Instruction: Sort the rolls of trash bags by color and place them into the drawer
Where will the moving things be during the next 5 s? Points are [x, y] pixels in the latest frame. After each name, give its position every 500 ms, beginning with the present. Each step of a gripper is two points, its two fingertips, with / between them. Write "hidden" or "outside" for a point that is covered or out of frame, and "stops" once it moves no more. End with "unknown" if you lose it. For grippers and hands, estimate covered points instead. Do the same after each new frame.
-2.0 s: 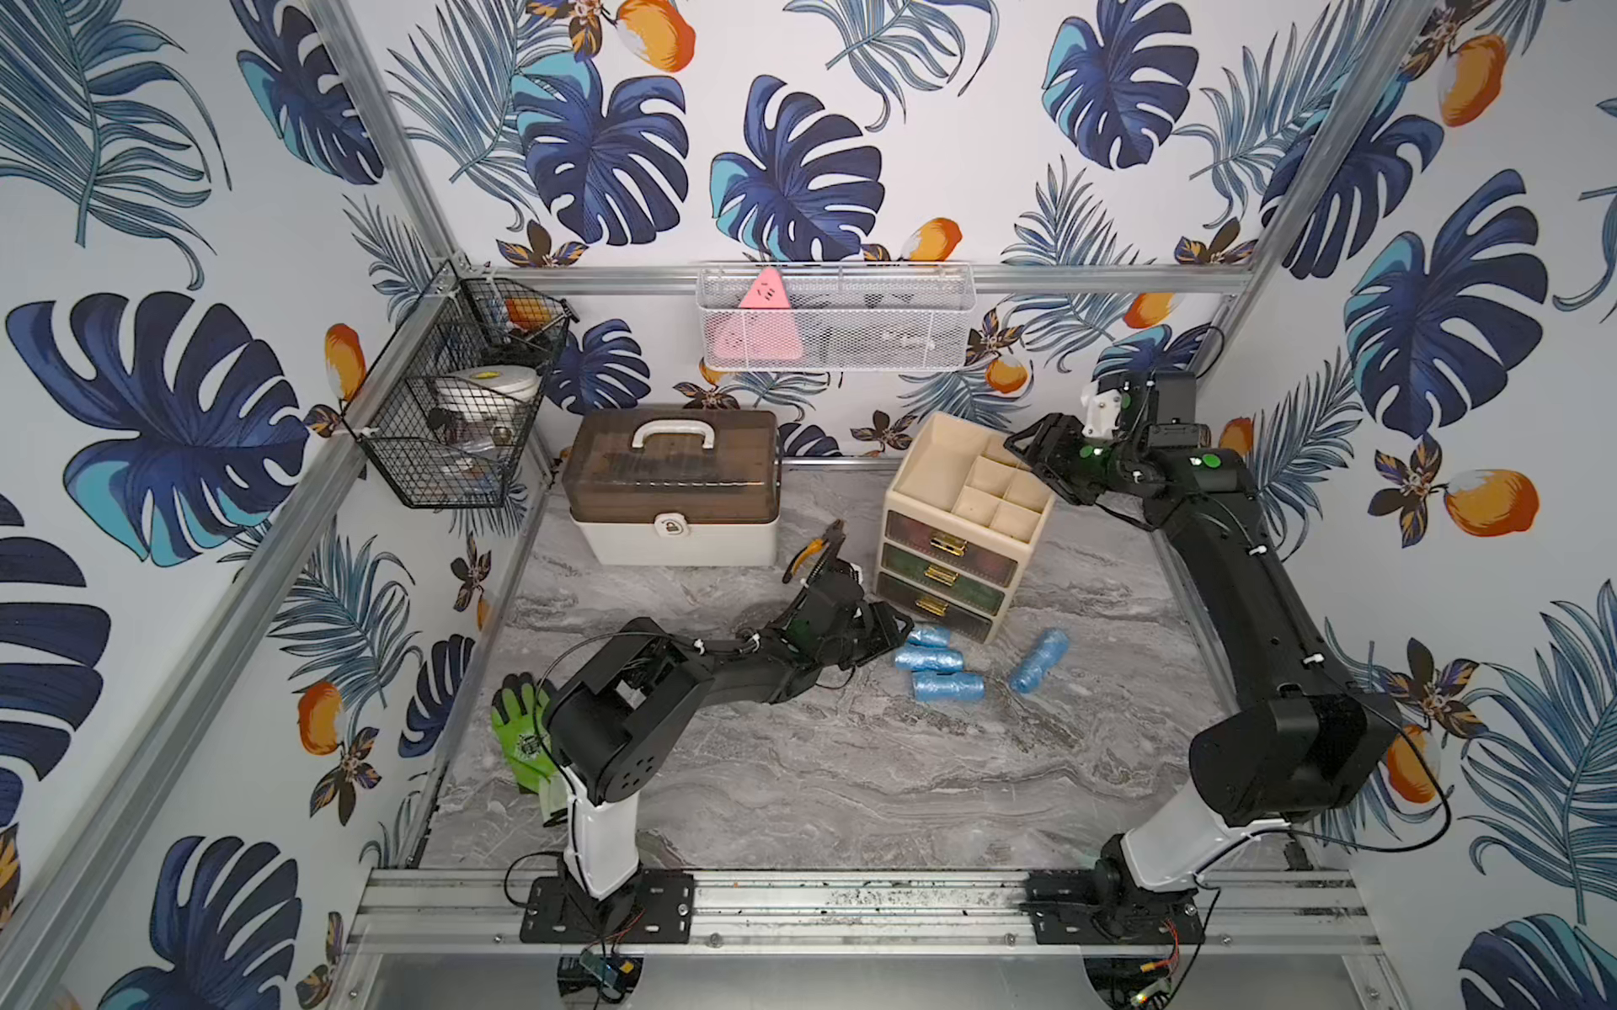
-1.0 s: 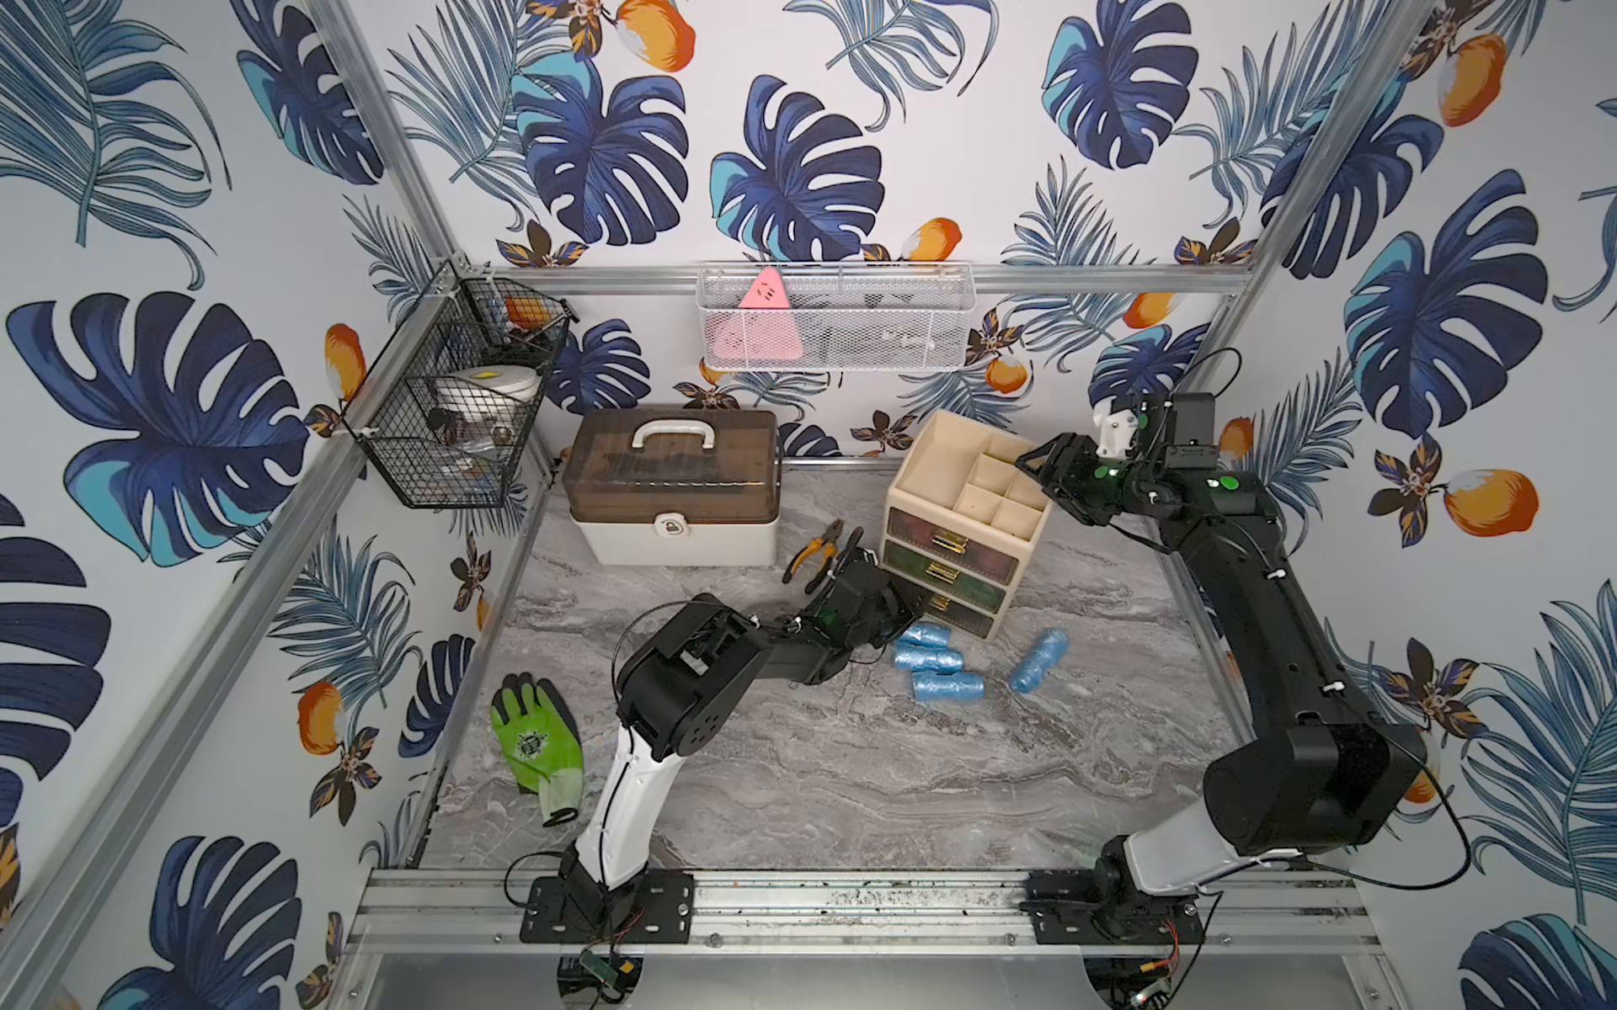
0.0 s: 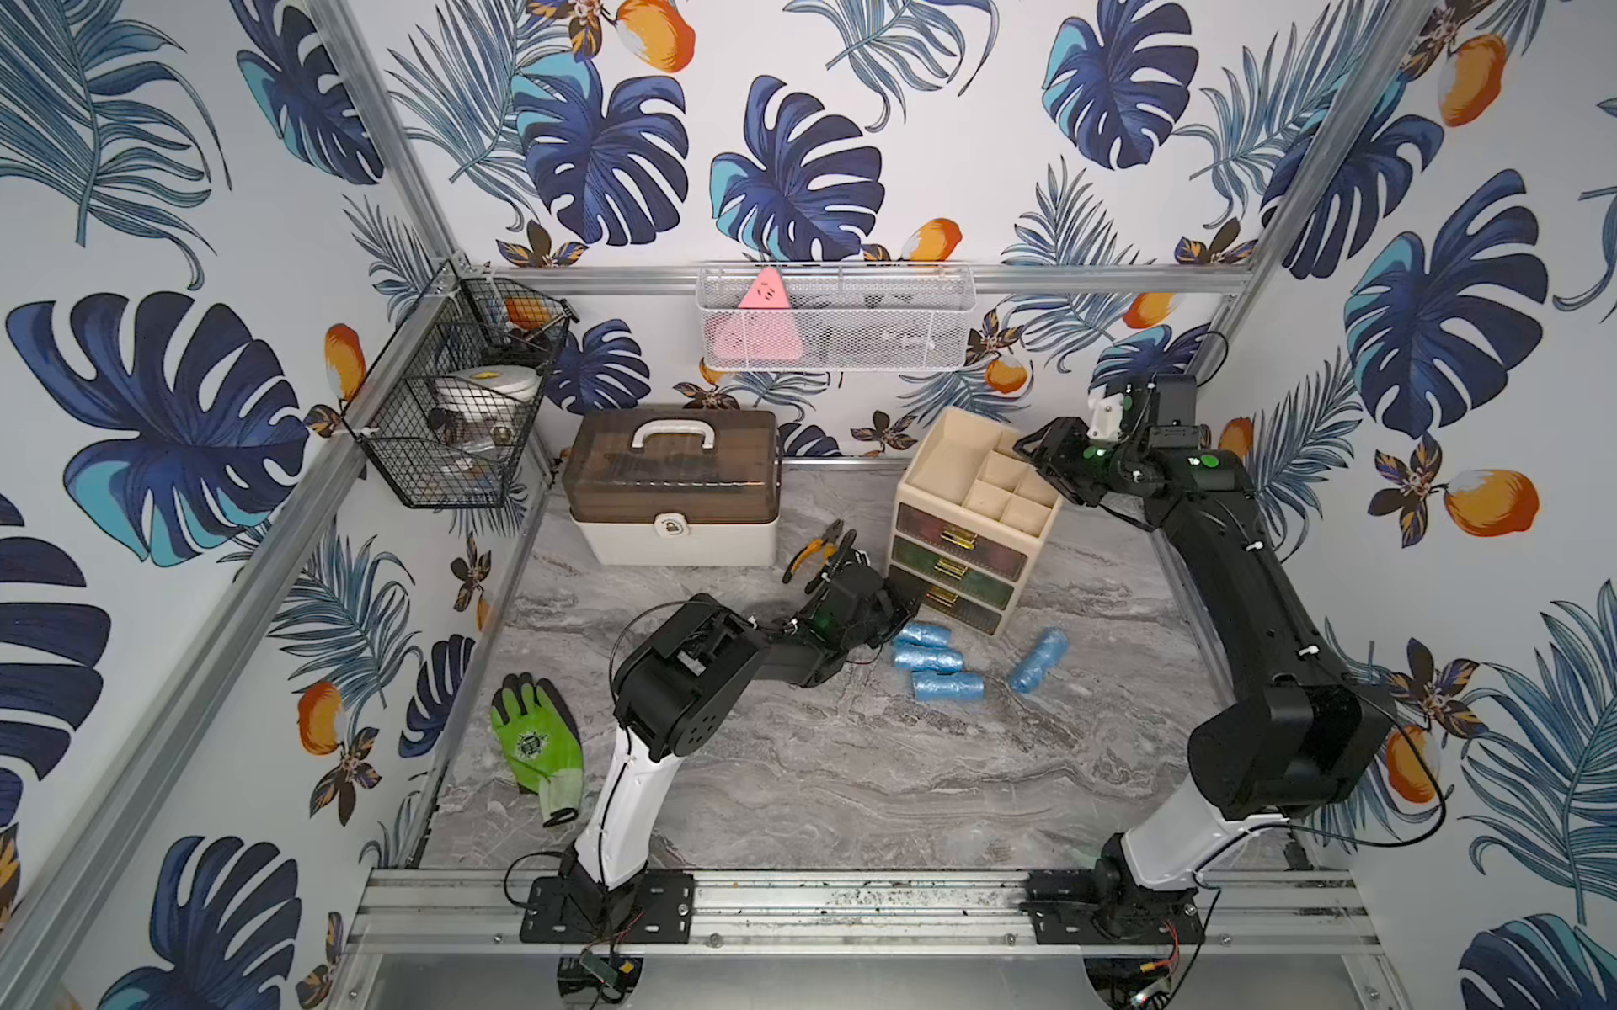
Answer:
beige drawer organizer: [973, 518] [977, 514] [977, 513] [964, 516] [932, 525] [925, 525] stops
translucent brown drawer: [950, 588] [958, 585] [959, 583] [946, 587] [912, 596] stops
robot's left gripper: [913, 601]/[921, 593] [920, 595]/[931, 583] [925, 603]/[933, 593] [897, 604]/[910, 591] [872, 612]/[882, 600] [870, 603]/[879, 591] [862, 602]/[874, 587] [853, 614]/[869, 600] [867, 616]/[880, 602] [872, 619]/[882, 607] [875, 602]/[883, 591]
robot's right gripper: [1017, 445]/[1039, 467] [1016, 440]/[1038, 461] [1012, 454]/[1034, 474] [981, 465]/[1004, 486] [947, 479]/[970, 500] [937, 478]/[960, 500] stops

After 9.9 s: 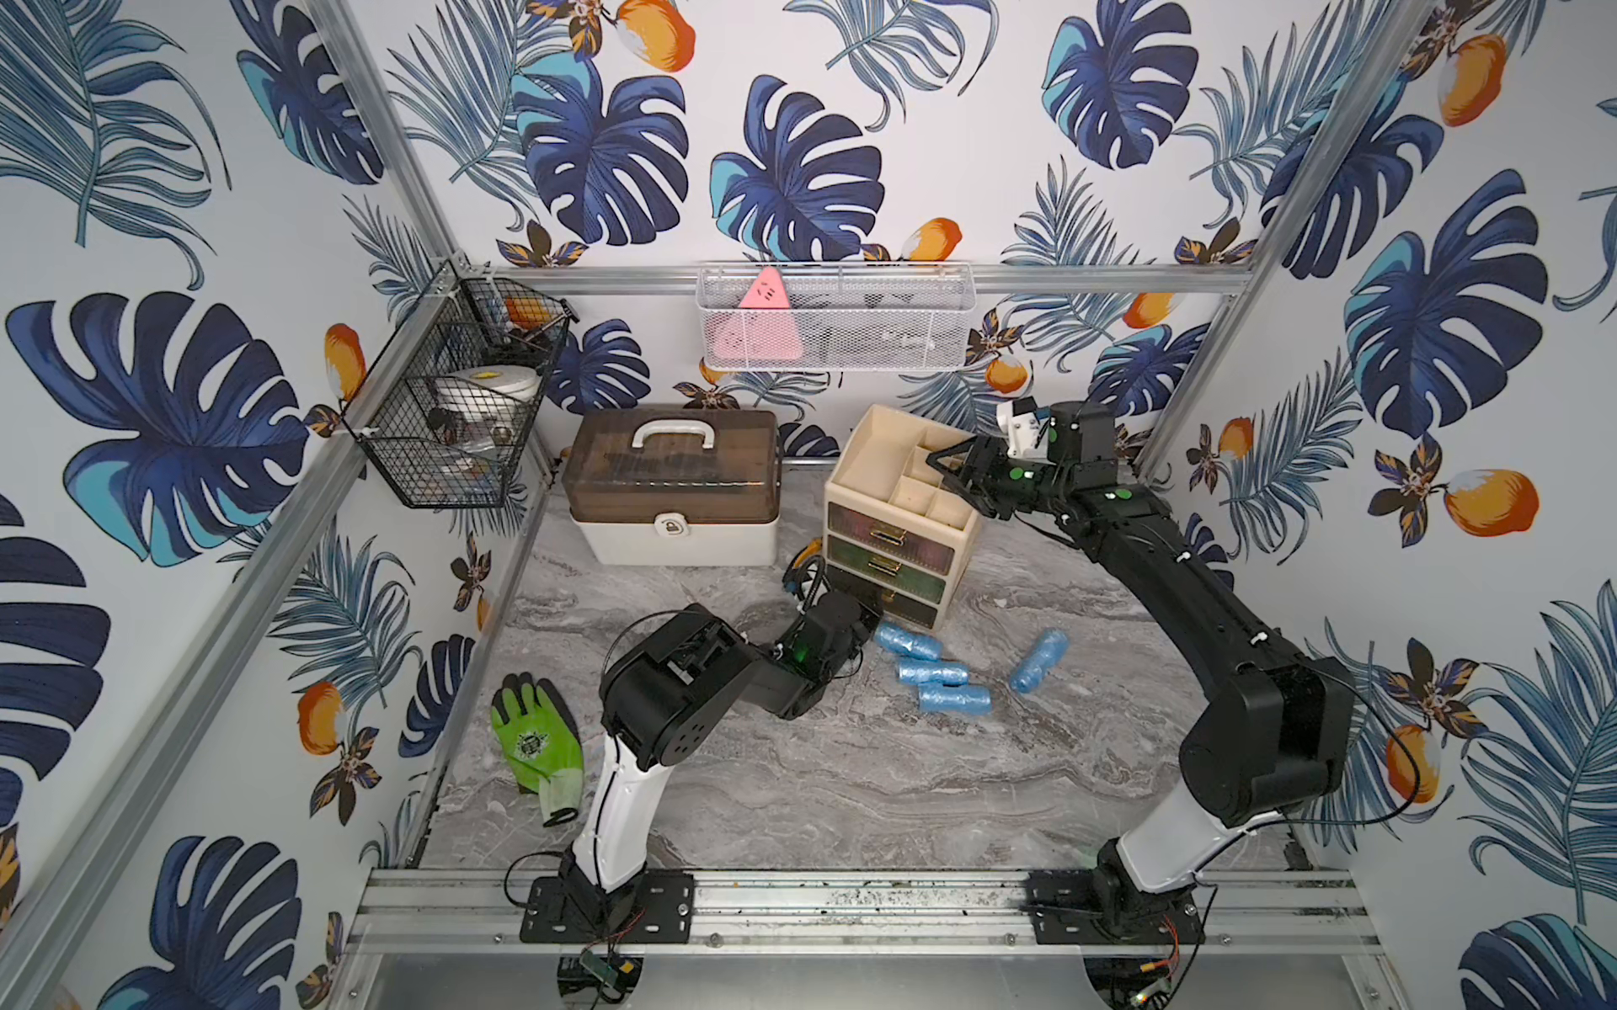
blue trash bag roll: [932, 672] [932, 672] [932, 672] [932, 672] [932, 672] [940, 673] [964, 676] stops
blue trash bag roll: [910, 641] [910, 641] [910, 641] [910, 641] [910, 641] [927, 643] [963, 646] stops
blue trash bag roll: hidden hidden hidden hidden [824, 639] [850, 646] [899, 662] stops
robot's left gripper: [872, 594]/[877, 588] [860, 606]/[863, 602] [858, 603]/[866, 590] [837, 588]/[848, 577] [784, 611]/[798, 604] [812, 627]/[826, 621] [866, 648]/[880, 643] [863, 626]/[874, 615] [866, 603]/[873, 592] stops

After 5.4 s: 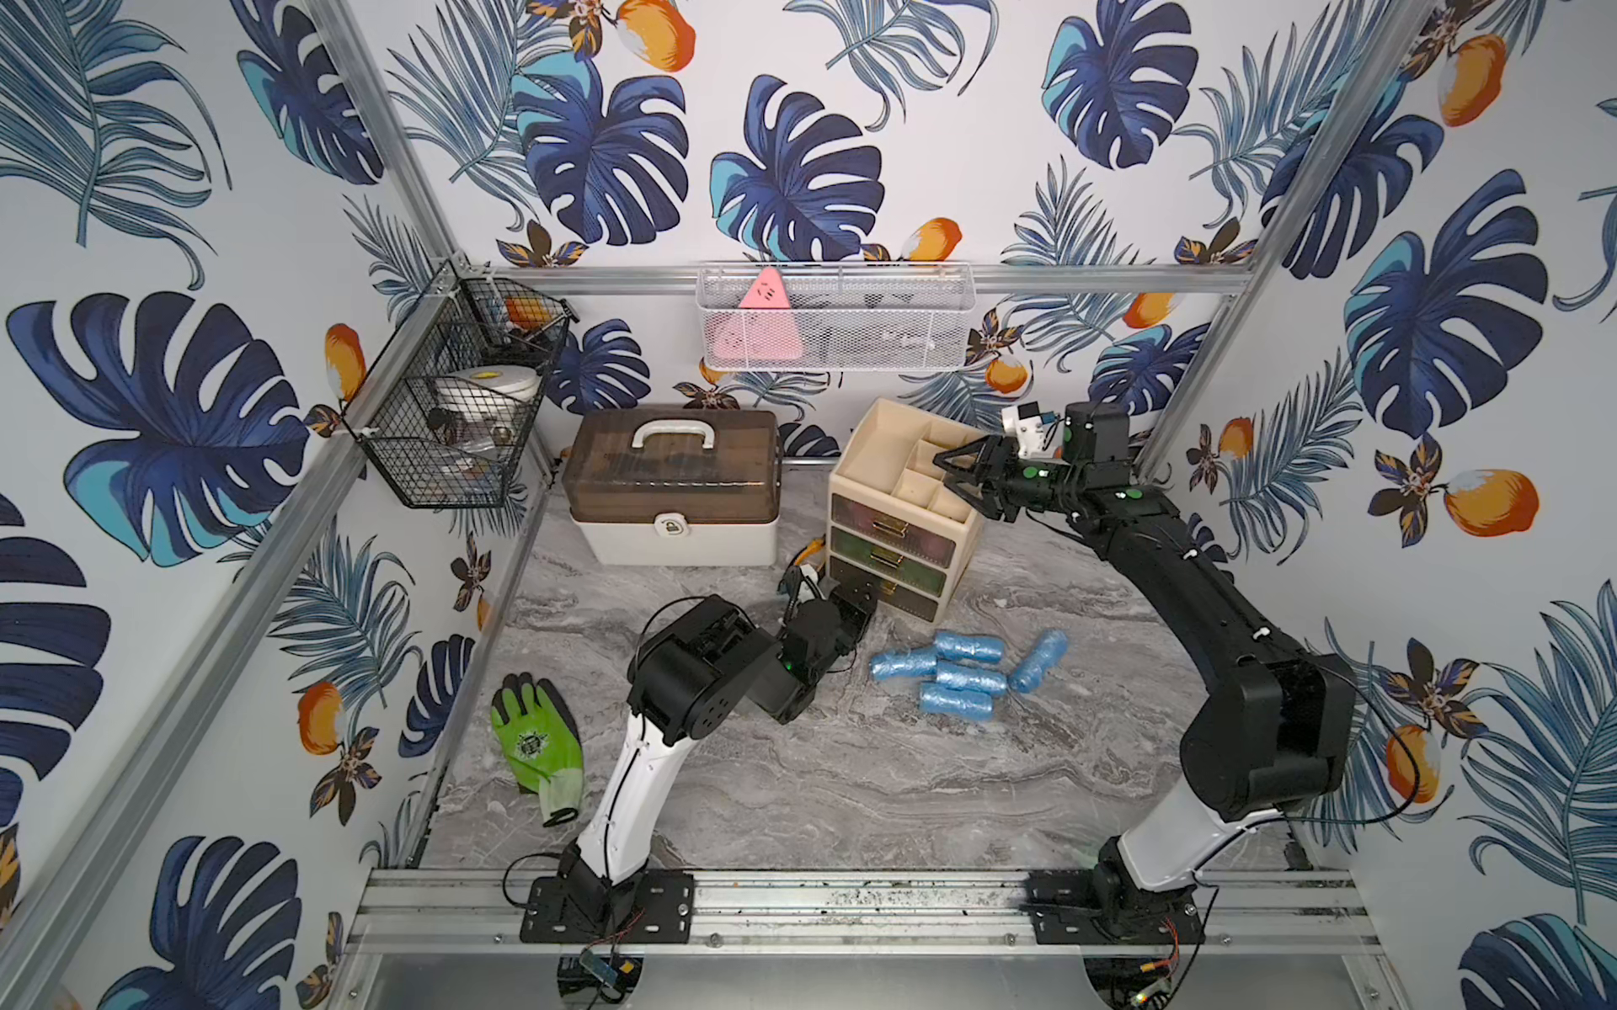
translucent brown drawer: [889, 578] [894, 575] [897, 573] [896, 573] [893, 576] [892, 587] [892, 604] [890, 618] stops
robot's left gripper: [872, 587]/[876, 578] [877, 584]/[880, 575] [880, 581]/[883, 574] [881, 578]/[883, 573] [873, 591]/[874, 586] [878, 603]/[880, 599] [879, 630]/[880, 625] [880, 653]/[882, 649] [870, 676]/[872, 672] [885, 686]/[889, 678] [855, 593]/[877, 585]

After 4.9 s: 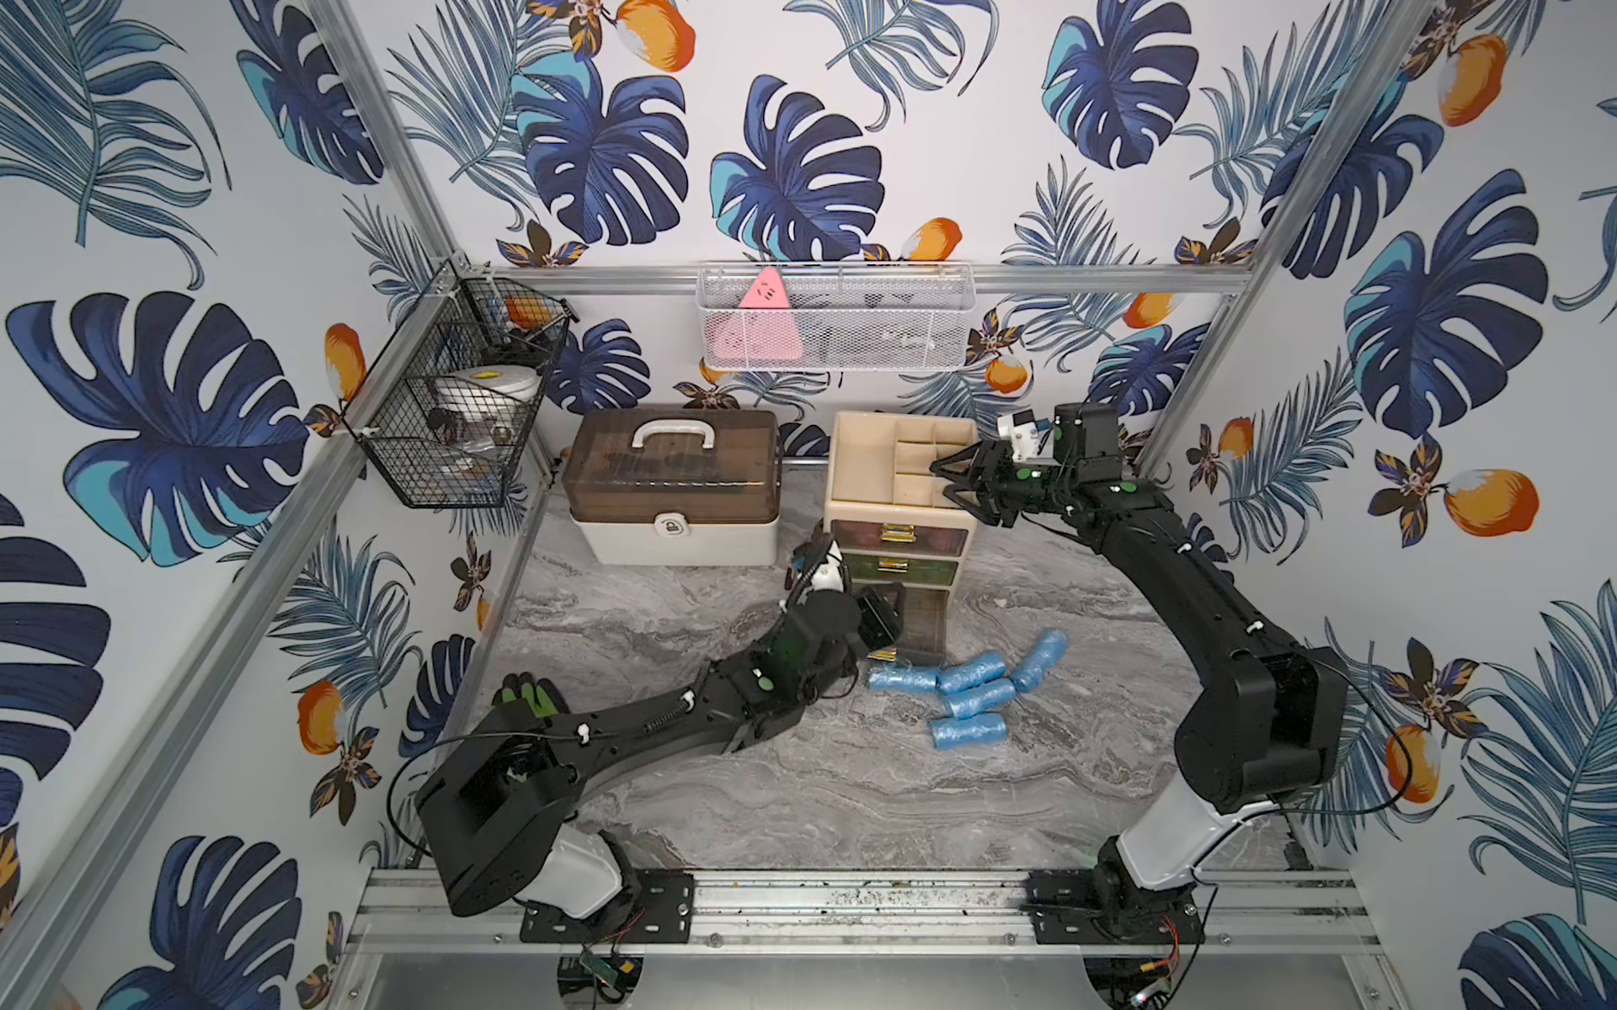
blue trash bag roll: [1038, 662] [1038, 662] [1038, 662] [1037, 662] [1035, 662] [1033, 662] [1031, 641] [980, 619] [939, 612] [934, 604] [920, 605]
robot's left gripper: [882, 599]/[902, 590] [815, 607]/[838, 606] [816, 629]/[837, 629] [849, 648]/[867, 649] [839, 623]/[861, 623] [833, 611]/[858, 610] [821, 609]/[849, 608] [799, 614]/[827, 611] stops
robot's right gripper: [933, 466]/[946, 490] [943, 427]/[959, 453] [978, 517]/[1009, 541] [1011, 601]/[1048, 629] [1014, 644]/[1051, 670] [1016, 662]/[1048, 684] [1026, 648]/[1037, 655] [951, 629]/[959, 633] [928, 624]/[936, 627] [925, 615]/[933, 618] [913, 613]/[924, 624]

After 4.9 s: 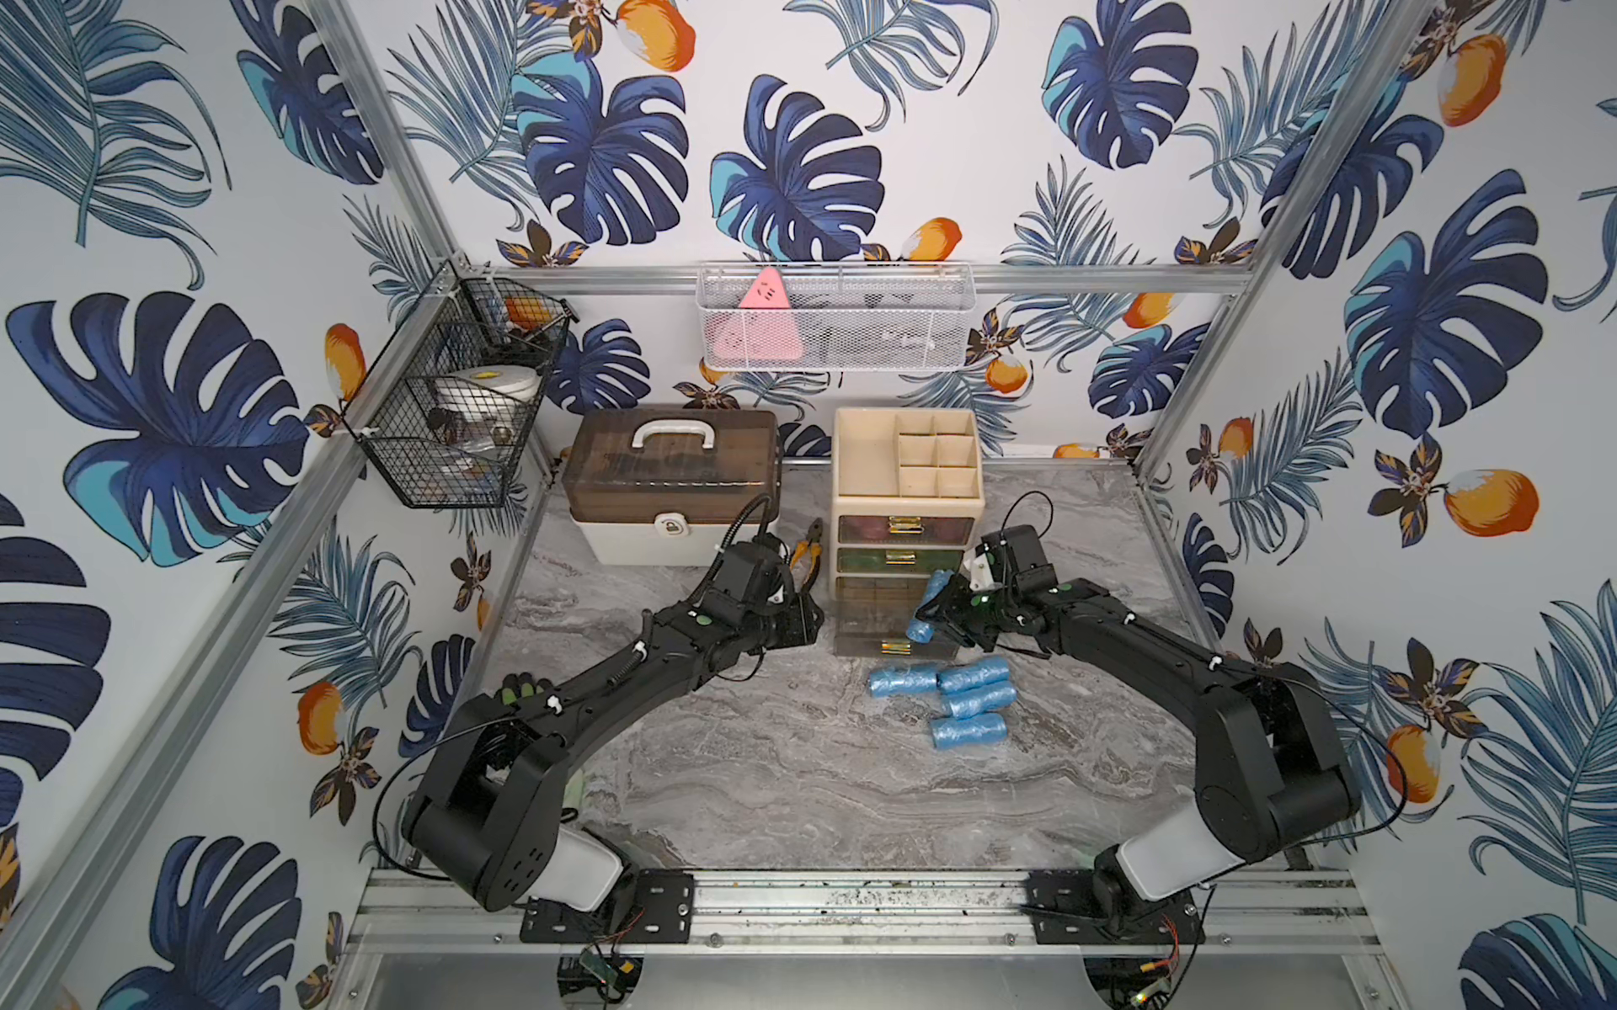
blue trash bag roll: [930, 606] [882, 601] stops
blue trash bag roll: [968, 730] [968, 730] [968, 730] [968, 730] [968, 730] [965, 722] [969, 714] [946, 665] [903, 616] [879, 616] [879, 616]
robot's right gripper: [917, 614]/[927, 622] [897, 600]/[914, 626] [920, 597]/[942, 620] [956, 688]/[984, 715] [960, 730]/[985, 758] [955, 715]/[978, 740] [965, 709]/[975, 720] [938, 648]/[947, 659] [899, 598]/[913, 619] [902, 592]/[920, 618] [956, 652]/[978, 677]

